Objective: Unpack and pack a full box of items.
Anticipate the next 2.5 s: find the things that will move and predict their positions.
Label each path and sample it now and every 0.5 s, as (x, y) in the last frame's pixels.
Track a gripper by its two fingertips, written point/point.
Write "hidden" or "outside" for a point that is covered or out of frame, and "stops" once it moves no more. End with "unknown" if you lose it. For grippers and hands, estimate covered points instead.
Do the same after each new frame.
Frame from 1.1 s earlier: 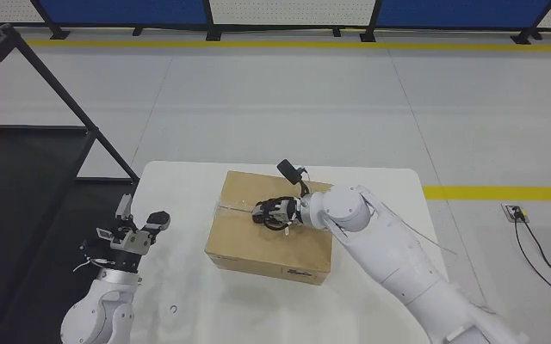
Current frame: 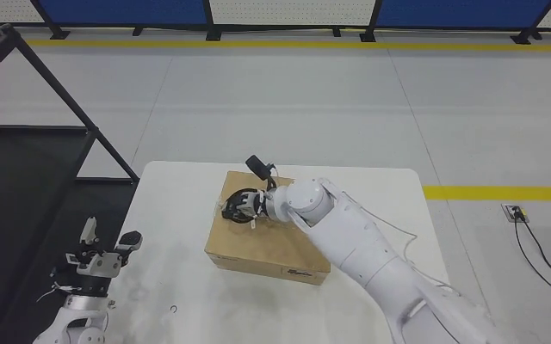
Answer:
robot's left gripper: (137, 234)/(87, 218) (149, 232)/(104, 214) (159, 231)/(118, 211) (164, 230)/(125, 210) (153, 227)/(110, 207) (151, 227)/(108, 207)
robot's right gripper: (221, 207)/(221, 207) (238, 205)/(238, 205) (259, 213)/(259, 213) (300, 215)/(301, 215) (338, 201)/(338, 202) (373, 184)/(370, 207)

